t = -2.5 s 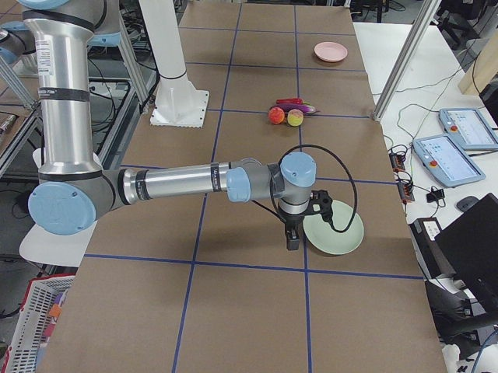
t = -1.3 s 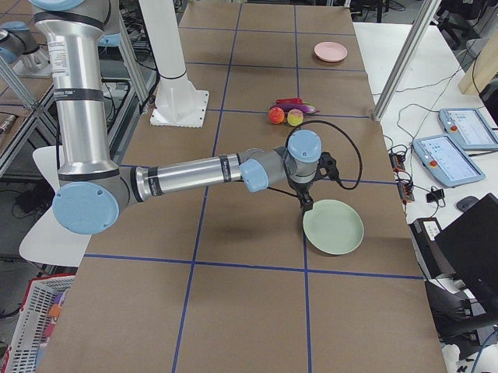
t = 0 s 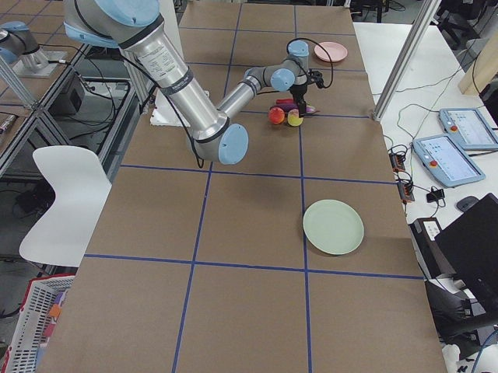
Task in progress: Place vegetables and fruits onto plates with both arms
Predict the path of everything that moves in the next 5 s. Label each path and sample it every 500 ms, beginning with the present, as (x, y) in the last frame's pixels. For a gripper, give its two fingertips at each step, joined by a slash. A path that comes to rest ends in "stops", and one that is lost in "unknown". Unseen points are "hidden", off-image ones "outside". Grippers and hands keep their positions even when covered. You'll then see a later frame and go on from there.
yellow peach: (295, 117) (295, 117) (295, 117) (295, 117) (295, 117) (295, 117) (303, 127) (315, 141) (325, 166) (331, 212) (330, 214)
robot's right gripper: (296, 105)/(301, 117) (295, 106)/(300, 118) (293, 109)/(299, 120) (294, 109)/(300, 119) (294, 108)/(299, 119) (292, 112)/(297, 122) (292, 114)/(297, 124) (308, 120)/(314, 130) (321, 161)/(333, 174) (323, 204)/(337, 219) (325, 194)/(338, 212)

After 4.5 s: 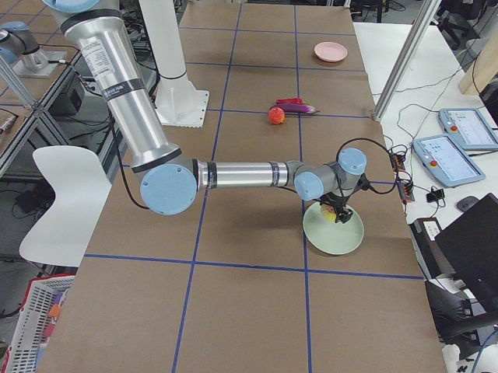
red pomegranate: (276, 116) (276, 116) (276, 116) (276, 116) (276, 116) (282, 115) (290, 115) (309, 139) (333, 175) (343, 202) (344, 225)
robot's right gripper: (323, 204)/(337, 219) (325, 194)/(338, 212) (314, 135)/(320, 152) (288, 103)/(291, 115) (277, 105)/(280, 116) (274, 110)/(277, 120) (281, 111)/(285, 120) (308, 121)/(315, 132) (331, 167)/(343, 181) (341, 200)/(354, 216) (347, 208)/(357, 227)

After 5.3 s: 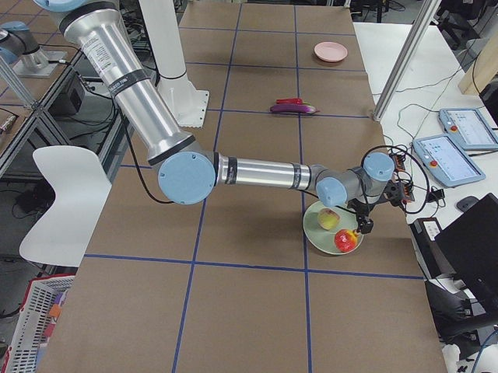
red pomegranate: (345, 240) (347, 235) (348, 231) stops
red chili pepper: (290, 101) (290, 101) (290, 101) (290, 101) (290, 101) (290, 101) (290, 101) (290, 101) (289, 99) (294, 97) (310, 76)
robot's left gripper: outside outside outside outside (294, 27)/(291, 32) (290, 69)/(291, 77) (290, 90)/(291, 100) (291, 95)/(293, 104) (291, 100)/(292, 104) (296, 98)/(296, 101) (324, 71)/(323, 74)
robot's right gripper: (350, 209)/(359, 230) (339, 214)/(347, 237) (303, 223)/(307, 249) (286, 223)/(287, 251) stops

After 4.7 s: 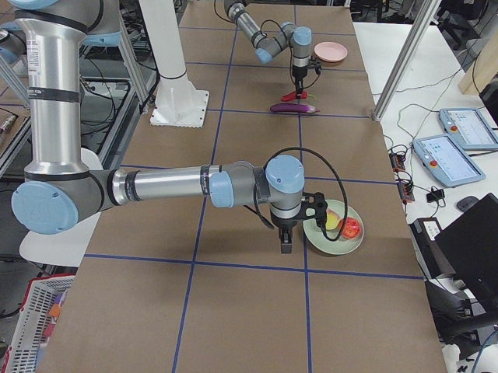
red chili pepper: (295, 96) (318, 66) (333, 47) stops
purple eggplant: (293, 108) (293, 108) (293, 108) (293, 108) (293, 108) (293, 108) (293, 108) (295, 107) (297, 106) (307, 95) (333, 65)
robot's left gripper: (304, 91)/(305, 94) (330, 61)/(330, 64) (338, 46)/(337, 50) (340, 41)/(337, 51) (322, 60)/(323, 69) (298, 88)/(300, 98) (290, 97)/(292, 108) (286, 103)/(288, 112) (288, 108)/(288, 113) (300, 99)/(300, 103) (328, 66)/(327, 70)

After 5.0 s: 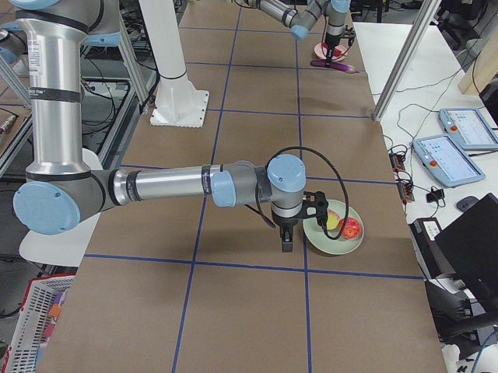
purple eggplant: (333, 65) (337, 50) stops
robot's left gripper: (328, 66)/(327, 70) (338, 43)/(336, 48) (332, 51)/(329, 55) (334, 45)/(328, 53) (335, 33)/(329, 41) (324, 15)/(320, 22) (310, 1)/(307, 6) outside/(293, 2) outside/(287, 1) outside outside
robot's right gripper: (285, 220)/(287, 247) (286, 219)/(287, 246) (287, 218)/(289, 245) (288, 217)/(290, 244) (288, 217)/(290, 244) (288, 217)/(290, 244) (277, 229)/(281, 255) (268, 238)/(271, 265) (267, 238)/(269, 265) (267, 237)/(270, 264) (269, 232)/(272, 259)

